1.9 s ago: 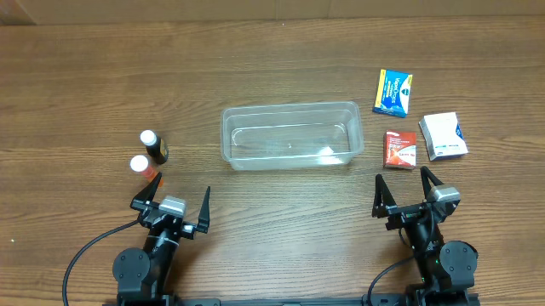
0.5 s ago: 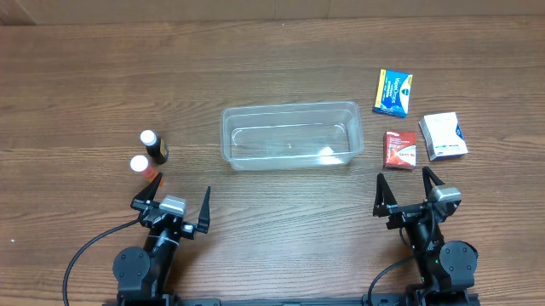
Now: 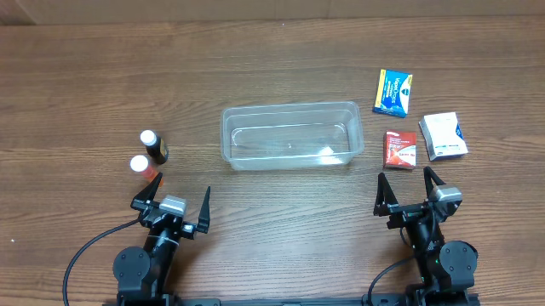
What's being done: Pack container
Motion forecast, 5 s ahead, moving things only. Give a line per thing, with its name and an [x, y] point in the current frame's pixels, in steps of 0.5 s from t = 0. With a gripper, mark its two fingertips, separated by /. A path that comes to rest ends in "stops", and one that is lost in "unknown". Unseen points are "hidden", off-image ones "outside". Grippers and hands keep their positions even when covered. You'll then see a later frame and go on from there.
robot's left gripper: [162, 175]/[208, 189] [162, 175]/[208, 189] [154, 177]/[199, 183] [134, 162]/[183, 158] [126, 155]/[176, 146] [101, 175]/[148, 154] [115, 181]/[158, 162] [124, 174]/[151, 163] [127, 171]/[150, 161] [134, 169]/[157, 159] [141, 176]/[157, 169]
robot's right gripper: [382, 175]/[425, 169] [382, 175]/[425, 169] [387, 171]/[430, 169] [393, 133]/[440, 136] stops

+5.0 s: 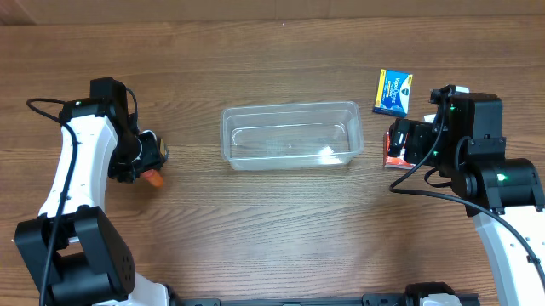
orange tube with white cap: [147, 173] [149, 172] [156, 156] [196, 139] [237, 122] [235, 126] [234, 127] [233, 127] [233, 126] stops
robot's left gripper: [141, 176]/[157, 169] [144, 174]/[153, 170] [152, 155]/[163, 152] [212, 107]/[223, 106] [230, 124]/[240, 124] [231, 128]/[241, 128] [223, 128]/[247, 129] [212, 122]/[242, 123] [119, 117]/[169, 98] [112, 137]/[154, 115] [134, 151]/[171, 134]

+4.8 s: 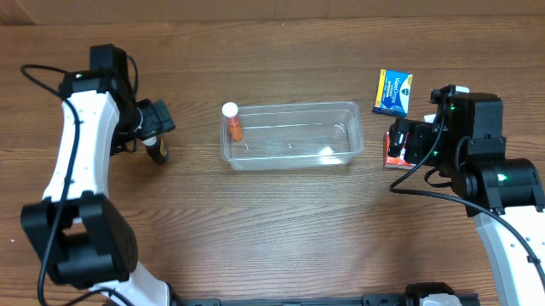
dark bottle with white cap: [154, 147] [155, 148] [156, 148] [158, 153] hidden [231, 136] [234, 143] stops
robot's left gripper: [128, 148]/[167, 129] [141, 143]/[165, 133] [147, 141]/[160, 136] [149, 145]/[159, 141] [186, 117]/[198, 116] [224, 126]/[236, 127] [230, 136]/[240, 136] [225, 141]/[242, 141] [215, 128]/[245, 128] [148, 116]/[205, 109] [117, 136]/[168, 118]
robot's right gripper: [392, 130]/[440, 135] [392, 131]/[439, 136] [392, 131]/[439, 136] [392, 131]/[439, 136] [392, 131]/[440, 136] [392, 131]/[440, 136] [392, 131]/[439, 136] [392, 131]/[440, 136] [392, 131]/[439, 136] [417, 67]/[471, 75] [397, 64]/[441, 71]

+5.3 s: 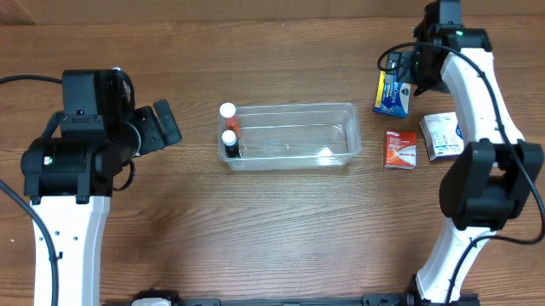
blue and yellow VapoDrops box: [393, 93] [393, 93] [393, 93] [394, 93] [396, 92] [391, 84] [362, 89] [340, 104] [338, 113] [336, 123] [336, 128]
robot's right gripper: [390, 77]/[430, 83] [381, 91]/[418, 96] [378, 90]/[415, 93] [378, 96]/[410, 100] [381, 99]/[408, 101] [388, 61]/[421, 63] [341, 104]/[377, 103] [319, 122]/[350, 123] [317, 123]/[348, 124] [319, 130]/[350, 130] [320, 135]/[352, 133]

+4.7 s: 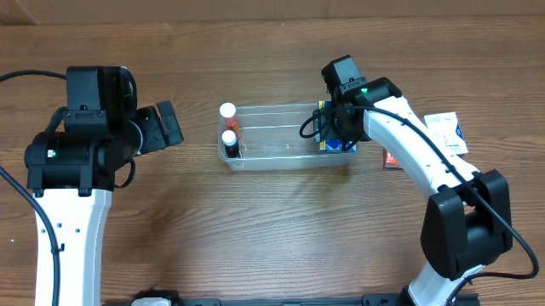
blue and yellow VapoDrops box: [336, 127] [336, 129] [327, 132] [328, 137] stops
white and blue box: [444, 136] [444, 136] [444, 136] [444, 136] [444, 136] [444, 136] [444, 136] [444, 136] [445, 122] [446, 105] [392, 92]
robot's right gripper: [320, 134]/[351, 133] [320, 135]/[352, 133] [318, 138]/[355, 135] [317, 133]/[357, 131] [429, 48]/[480, 60] [448, 116]/[492, 119] [431, 132]/[471, 132] [425, 139]/[462, 139] [430, 138]/[456, 138] [432, 132]/[459, 134] [371, 95]/[404, 89]

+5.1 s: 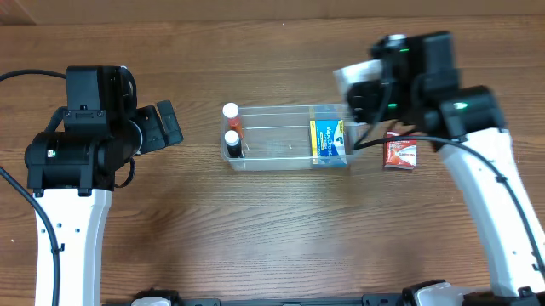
white and blue box: [364, 91] [298, 119] [286, 129] [285, 134] [284, 139] stops
robot's right gripper: [346, 97]/[378, 90] [270, 127]/[299, 122] [273, 133]/[302, 130] [269, 138]/[307, 134] [272, 136]/[311, 132] [355, 74]/[403, 81] [401, 128]/[442, 136] [389, 144]/[427, 150] [385, 145]/[423, 150] [386, 141]/[425, 147] [385, 139]/[423, 144]

